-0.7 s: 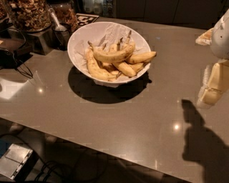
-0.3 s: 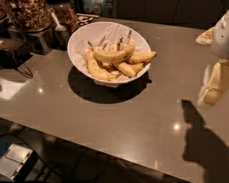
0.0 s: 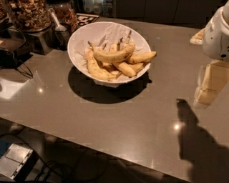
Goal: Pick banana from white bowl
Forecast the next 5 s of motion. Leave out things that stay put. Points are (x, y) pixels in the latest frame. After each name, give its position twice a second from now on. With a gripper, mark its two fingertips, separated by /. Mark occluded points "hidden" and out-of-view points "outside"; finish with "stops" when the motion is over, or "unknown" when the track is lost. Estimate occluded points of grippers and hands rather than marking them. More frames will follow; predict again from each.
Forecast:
robot gripper: (199, 107)/(191, 42) (189, 102)/(175, 42) (180, 96)/(163, 38) (171, 89)/(154, 32) (158, 79)/(137, 23) (146, 71)/(123, 15) (136, 65)/(113, 11) (124, 60)/(102, 11) (118, 58)/(100, 18) (117, 60)/(104, 28) (119, 62)/(107, 34)

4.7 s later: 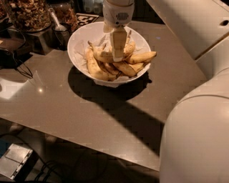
curved yellow banana: (113, 55) (113, 55) (113, 55) (113, 55) (112, 54) (113, 52) (116, 47) (117, 45) (120, 48) (128, 56) (136, 64)
robot gripper: (118, 61)/(106, 31) (119, 63)/(108, 36) (120, 66)/(110, 40) (121, 68)/(112, 47) (119, 66)/(114, 52) (118, 63)/(116, 52) (121, 59)/(118, 47) (122, 58)/(119, 44) (125, 61)/(122, 47) (132, 70)/(129, 55) (139, 80)/(136, 63)

